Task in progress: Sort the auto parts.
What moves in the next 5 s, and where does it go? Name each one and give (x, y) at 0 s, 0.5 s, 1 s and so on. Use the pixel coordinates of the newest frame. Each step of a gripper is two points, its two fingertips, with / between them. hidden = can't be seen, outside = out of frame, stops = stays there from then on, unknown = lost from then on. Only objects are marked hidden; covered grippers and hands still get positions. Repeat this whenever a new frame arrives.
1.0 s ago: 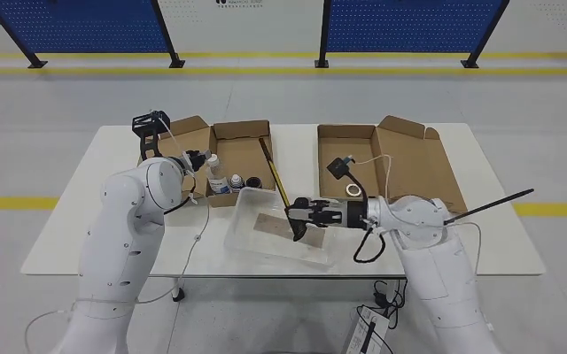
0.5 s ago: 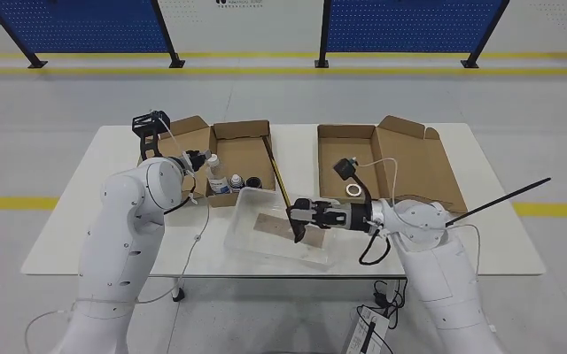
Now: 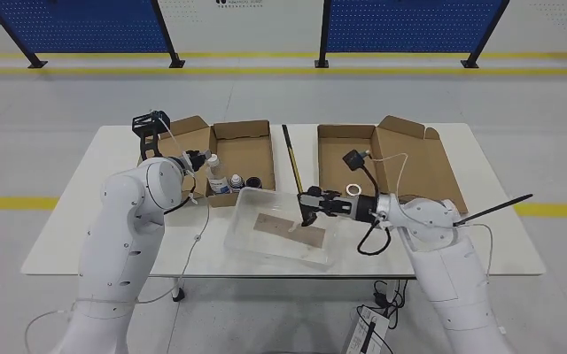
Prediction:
yellow and black utility knife: (295, 168) (324, 160) (353, 152) (358, 152) (349, 157) (340, 162) (334, 169) (332, 173) stops
robot's right gripper: (300, 201)/(304, 199) (340, 170)/(348, 173) (361, 162)/(371, 164) (348, 173)/(359, 174) (338, 175)/(349, 176) (333, 180)/(343, 180) (331, 182)/(342, 183) (327, 179)/(342, 180) (322, 151)/(337, 153) (346, 155)/(355, 158) (377, 166)/(385, 171)

